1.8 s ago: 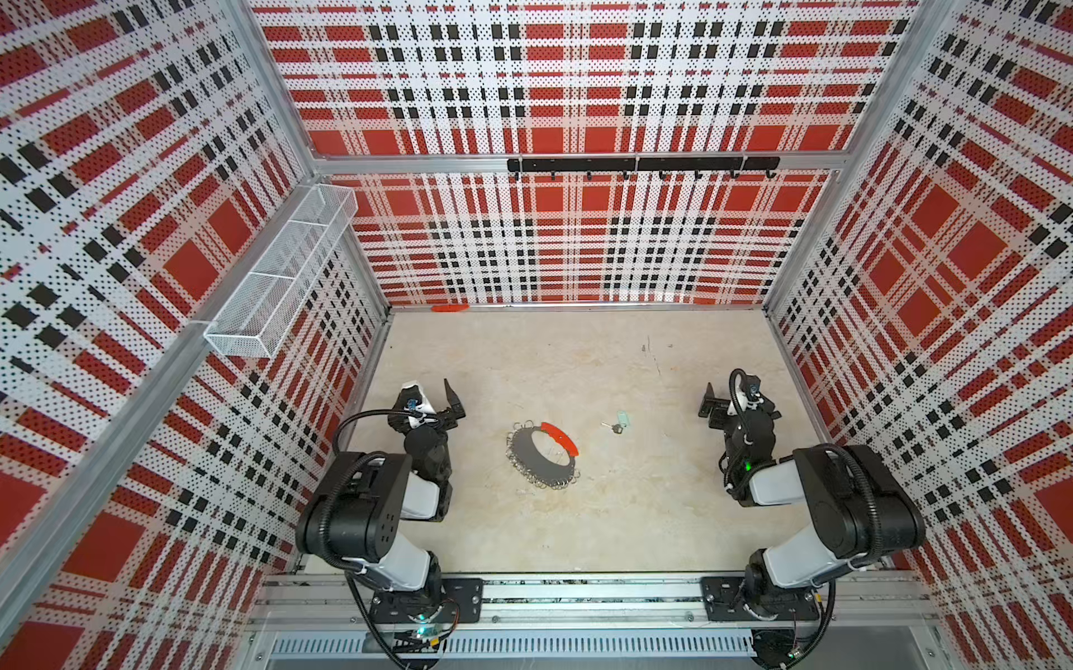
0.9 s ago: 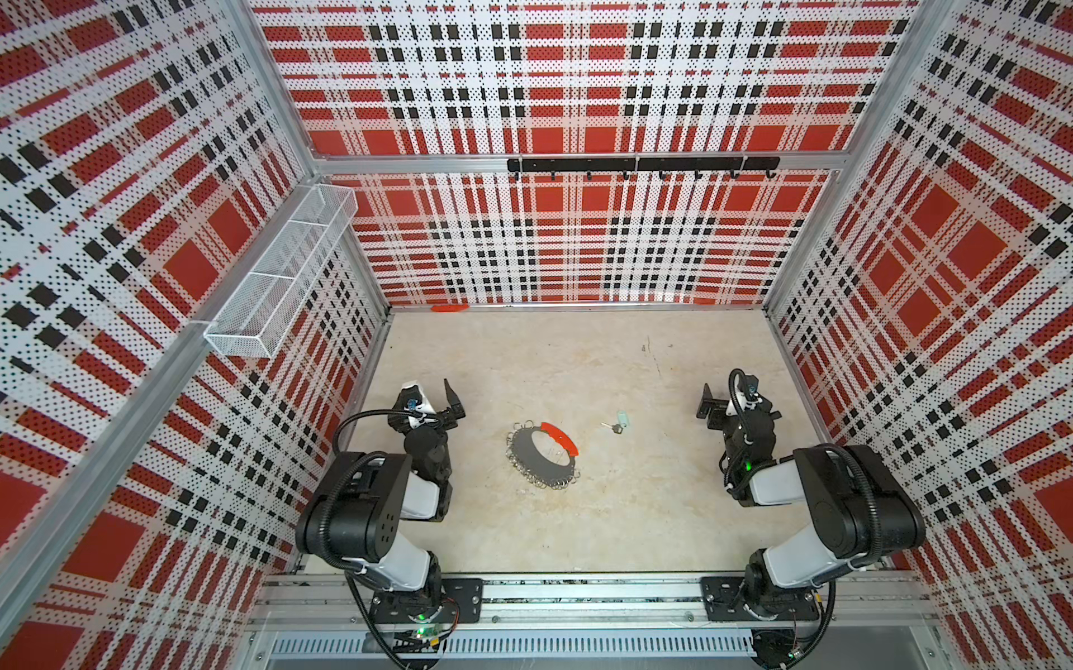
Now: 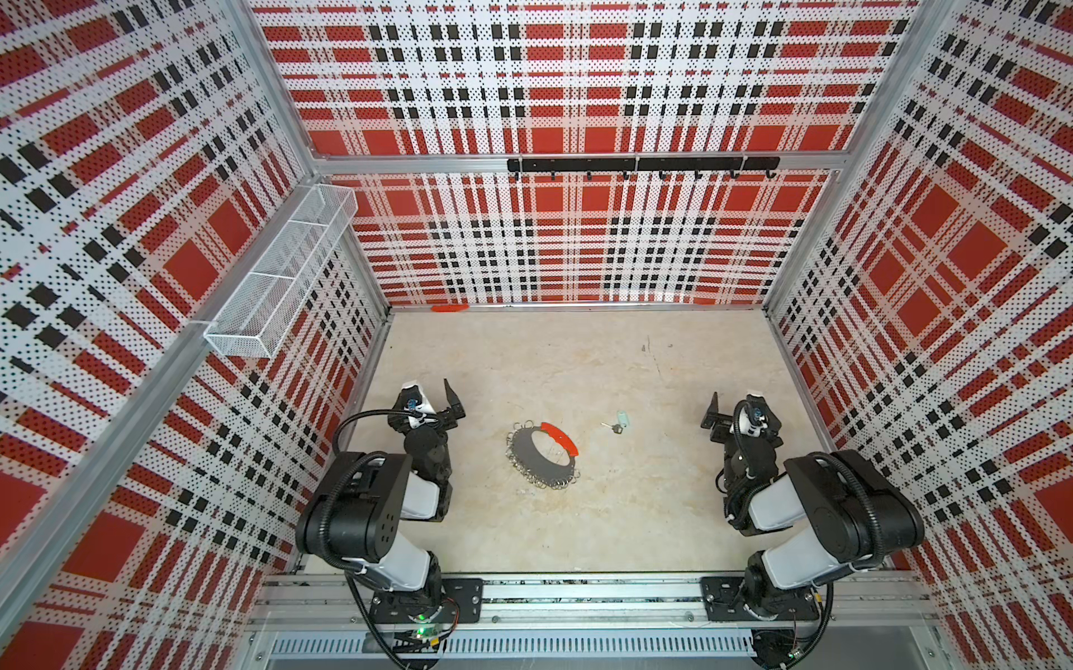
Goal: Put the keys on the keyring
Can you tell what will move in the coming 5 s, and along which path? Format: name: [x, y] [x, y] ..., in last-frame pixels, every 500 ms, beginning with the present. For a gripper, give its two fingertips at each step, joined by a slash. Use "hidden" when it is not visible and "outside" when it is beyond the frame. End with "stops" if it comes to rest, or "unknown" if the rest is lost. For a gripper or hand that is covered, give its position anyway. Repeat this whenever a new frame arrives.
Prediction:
robot's left gripper: [403, 395]/[445, 383] [403, 395]/[445, 383] [403, 395]/[446, 383] [414, 355]/[459, 339] [414, 343]/[455, 323] [479, 382]/[505, 370] [509, 403]/[525, 396] [510, 411]/[524, 406] [509, 423]/[521, 419] stops
robot's right gripper: [714, 395]/[759, 403] [705, 356]/[754, 368] [697, 363]/[741, 377] [672, 400]/[711, 406] [648, 401]/[685, 404] [656, 397]/[693, 402] stops

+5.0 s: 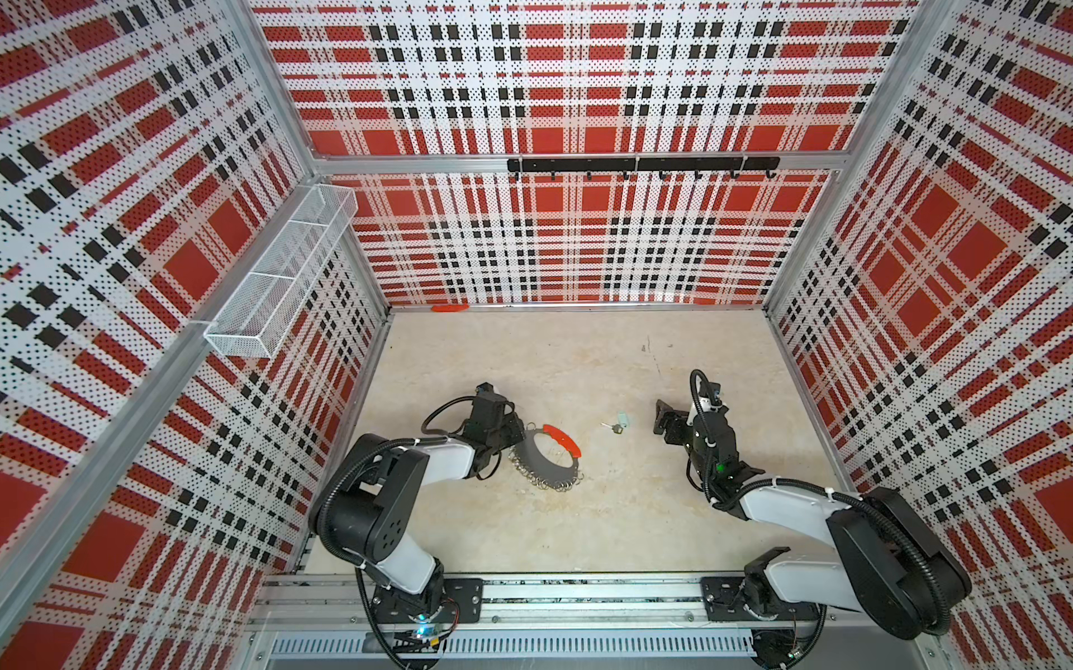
grey keyring plate with red handle: [547, 456] [547, 456] [547, 456] [549, 456] [551, 453] [557, 420] [563, 388] [577, 362] [591, 346] [582, 358] [574, 370]
robot's left gripper: [514, 428]/[523, 425] [513, 432]/[525, 427] [511, 433]/[524, 428] [519, 433]/[529, 429] [526, 430]/[527, 430] [533, 412]/[534, 412] [553, 360]/[554, 360] [578, 311]/[579, 311] [587, 311]/[587, 312] [567, 323]/[567, 323] [573, 333]/[574, 333]
robot's right gripper: [659, 402]/[694, 408] [660, 401]/[695, 407] [660, 401]/[694, 407] [661, 401]/[694, 407] [662, 400]/[695, 406] [676, 395]/[706, 401] [674, 358]/[702, 365] [623, 305]/[641, 304] [645, 293]/[673, 298] [625, 335]/[639, 338] [607, 315]/[618, 316]

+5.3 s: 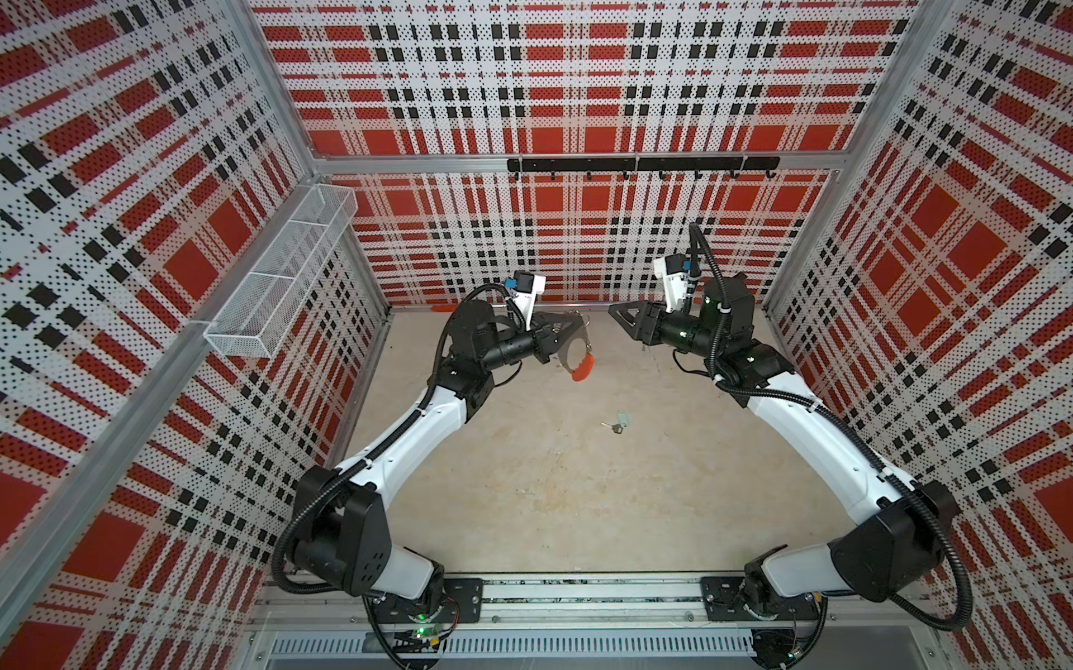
grey keyring plate with red handle: [575, 348] [612, 352] [599, 350] [605, 356] [609, 347] [603, 330] [606, 325] [609, 322] [592, 324] [582, 332] [588, 334]
robot's left gripper: [581, 321]/[582, 321] [595, 309]/[595, 309] [604, 313]/[604, 313] [601, 313]/[601, 313] [591, 304]/[601, 306] [504, 307]/[539, 295] [461, 315]/[491, 299] [540, 291]/[551, 287] [560, 283]/[563, 282] [584, 292]/[587, 291] [578, 286]/[582, 284]
robot's right gripper: [610, 309]/[619, 309] [617, 307]/[622, 307] [611, 315]/[614, 314] [607, 314]/[607, 314] [607, 310]/[607, 310] [616, 290]/[616, 291] [615, 286]/[615, 286] [611, 278]/[611, 278] [594, 288]/[594, 288] stops

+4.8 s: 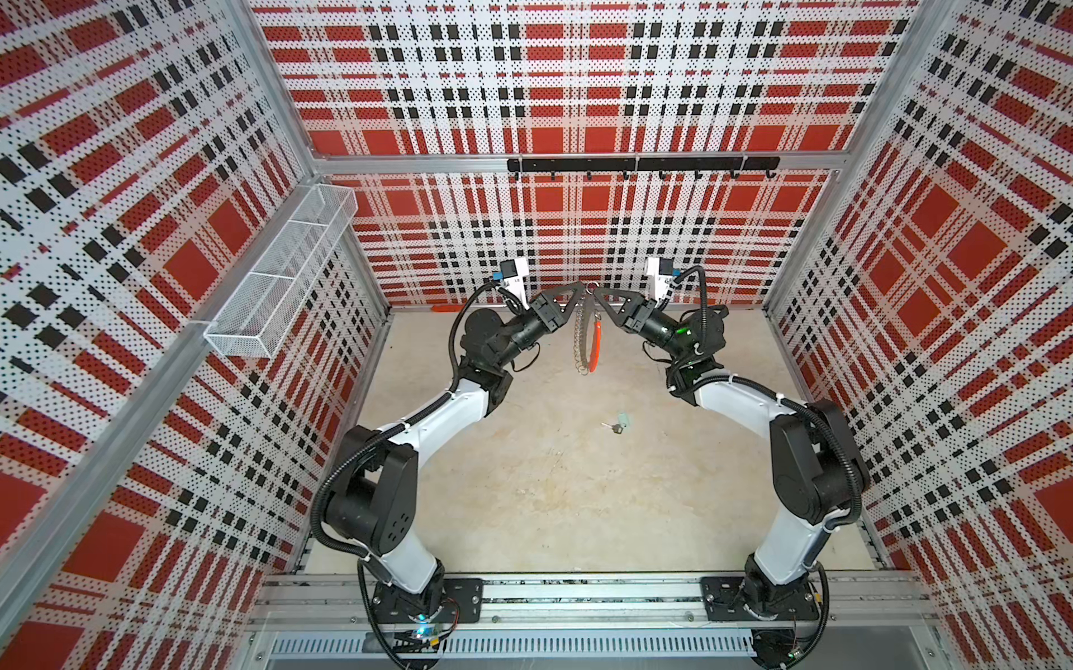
grey keyring plate with red handle: [587, 335] [589, 332] [592, 328] [588, 329] [587, 331] [593, 327] [604, 317] [608, 327] [610, 342] stops
robot's left gripper: [578, 287]/[582, 285] [583, 285]/[586, 283] [585, 284]/[587, 282] [586, 283]/[587, 282] [587, 282]/[587, 282] [587, 283]/[588, 283] [603, 264]/[604, 264] [603, 297]/[604, 298] [607, 306]/[607, 307] [610, 300]/[610, 301] [613, 297]/[613, 297]
robot's right gripper: [595, 291]/[595, 291] [595, 290]/[595, 291] [594, 289]/[594, 290] [593, 289]/[592, 290] [593, 289]/[592, 290] [637, 280]/[636, 281] [630, 285]/[637, 285] [620, 299]/[626, 297] stops

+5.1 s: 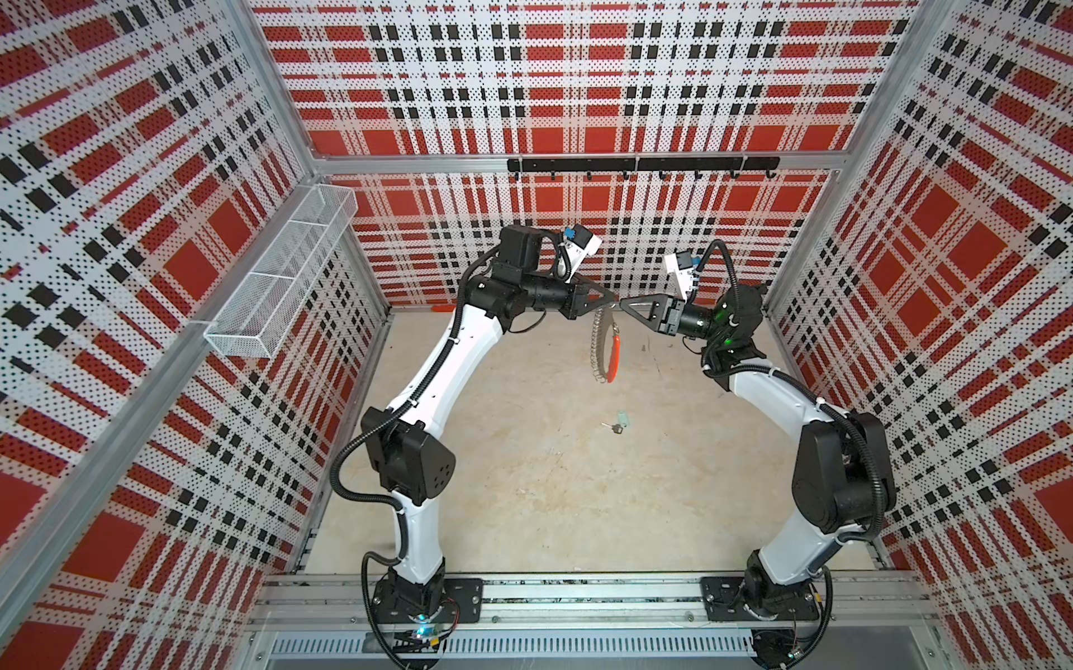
robot's left gripper: [613, 297]/[614, 297] [615, 296]/[615, 296] [615, 297]/[616, 298] [615, 296]/[616, 297] [583, 281]/[597, 284] [581, 279]/[591, 282] [597, 289]/[607, 292] [604, 292]/[614, 294] stops

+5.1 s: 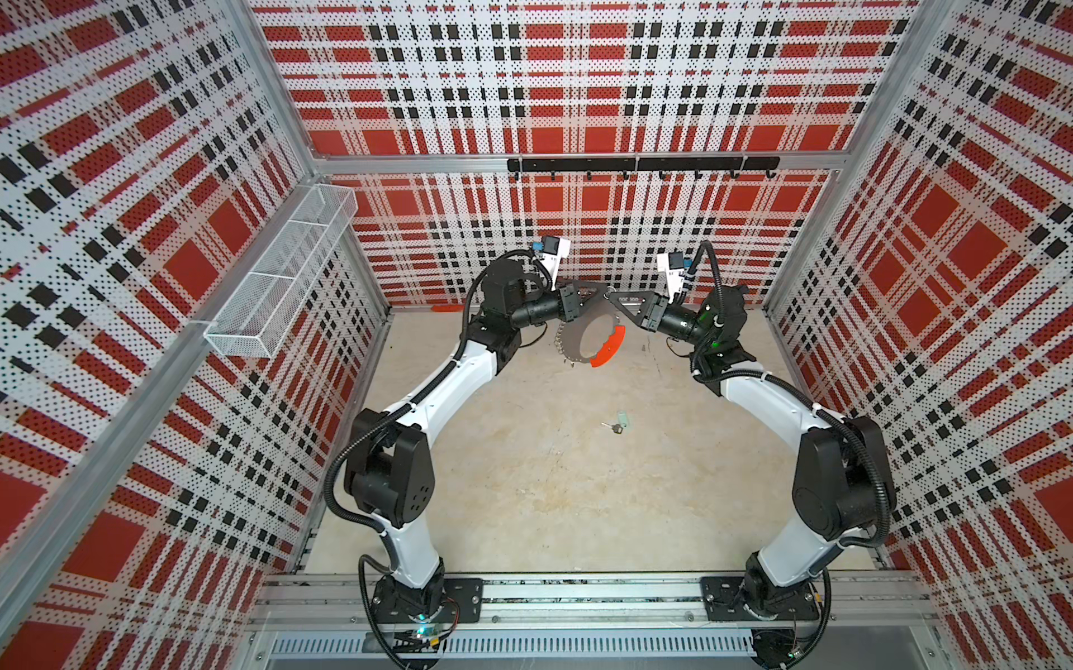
grey keyring plate with red handle: [590, 332] [595, 335] [593, 340] [593, 339] [592, 341] [597, 343] [606, 338] [606, 349] [612, 348] stops
robot's left gripper: [606, 290]/[610, 290] [598, 281]/[608, 287] [593, 295]/[600, 299] [597, 296]/[601, 299] [600, 299]/[601, 300] [599, 299]/[600, 299] [599, 306]/[599, 306] [608, 311]/[608, 311] stops
robot's right gripper: [609, 297]/[609, 297] [603, 306]/[603, 306] [603, 310]/[603, 310] [603, 309]/[603, 309] [602, 306]/[602, 306] [602, 305]/[603, 305] [624, 295]/[632, 292] [618, 305]/[622, 302] [615, 311]/[618, 308] [610, 315]/[612, 314] [609, 316]/[609, 315]

